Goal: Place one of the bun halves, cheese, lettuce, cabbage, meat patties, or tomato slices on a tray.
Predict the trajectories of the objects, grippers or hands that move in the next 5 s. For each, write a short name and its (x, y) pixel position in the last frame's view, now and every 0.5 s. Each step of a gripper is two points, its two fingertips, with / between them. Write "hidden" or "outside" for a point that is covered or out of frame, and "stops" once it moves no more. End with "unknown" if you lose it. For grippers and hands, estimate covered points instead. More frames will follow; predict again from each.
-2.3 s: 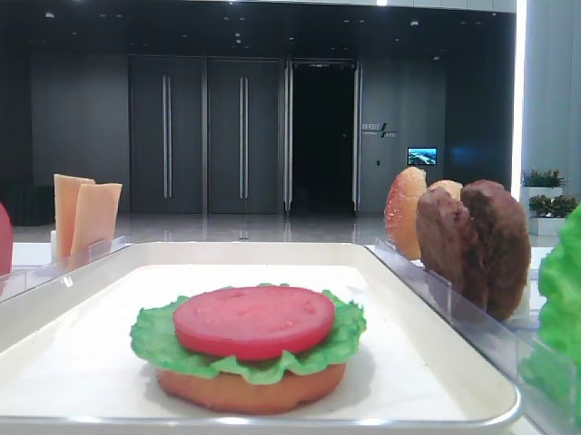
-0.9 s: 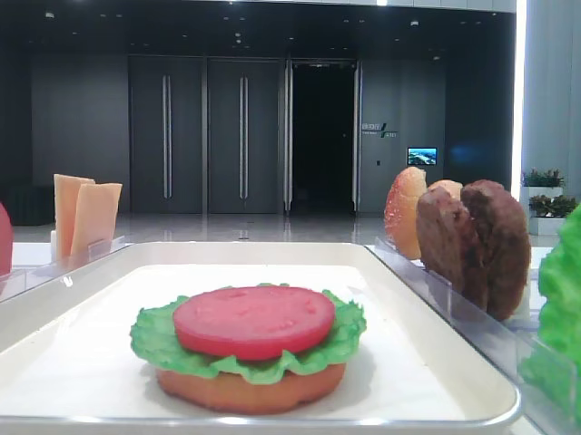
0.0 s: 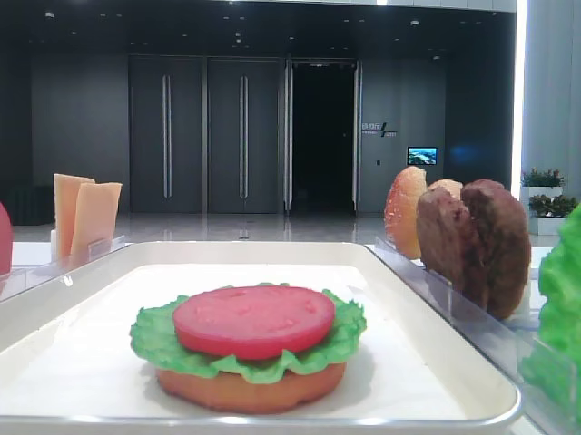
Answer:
black robot gripper: outside outside outside (530, 45)/(579, 47) (455, 59)/(561, 64) (412, 109)/(516, 113) (394, 146)/(496, 148) (376, 183)/(476, 184) (372, 191)/(472, 190) (363, 195)/(465, 195) (362, 210)/(463, 209)

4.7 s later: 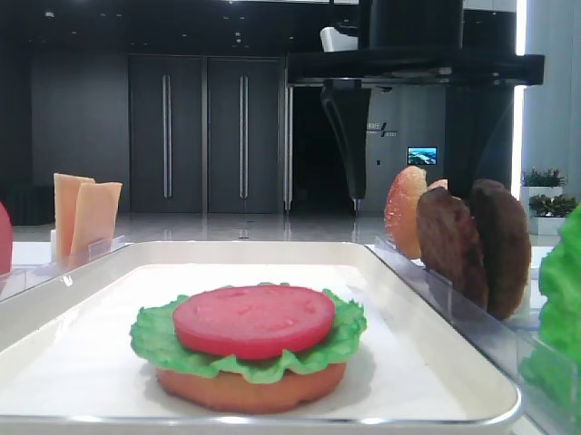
brown meat patty: (452, 252) (452, 252) (452, 252) (453, 254) (451, 243) (443, 195) (428, 111) (432, 65) (238, 25) (196, 108) (172, 180)
black robot gripper: (358, 198)/(459, 198) (365, 219)/(465, 217) (384, 233)/(463, 227) (411, 230)/(454, 225) (424, 216)/(450, 210) (419, 162)/(447, 158) (409, 73)/(439, 73) (413, 15)/(451, 24) outside outside (177, 118)/(217, 150)

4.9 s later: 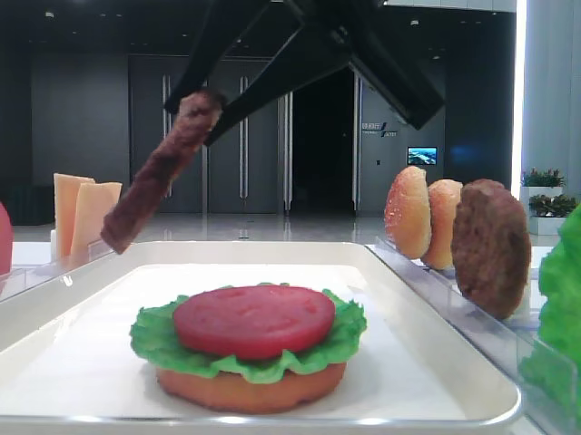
brown meat patty: (163, 171) (197, 207) (205, 228) (207, 247) (207, 250) (207, 250) (207, 252) (205, 257) (212, 261) (221, 274) (231, 288)
black robot gripper: (169, 109)/(209, 142) (203, 147)/(244, 173) (211, 168)/(253, 191) (213, 185)/(255, 205) (213, 189)/(256, 208) (213, 189)/(256, 208) (211, 188)/(256, 212) (204, 181)/(257, 224) (195, 170)/(271, 232) (207, 161)/(298, 224) (218, 152)/(326, 217)

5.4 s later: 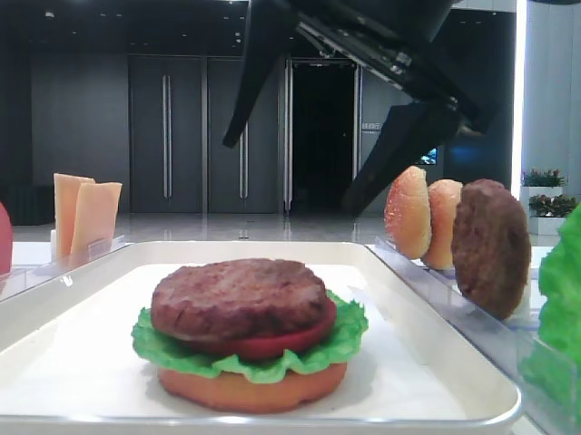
black robot gripper: (228, 144)/(350, 210) (270, 108)/(387, 154) (323, 76)/(439, 101) outside outside outside outside outside outside outside outside

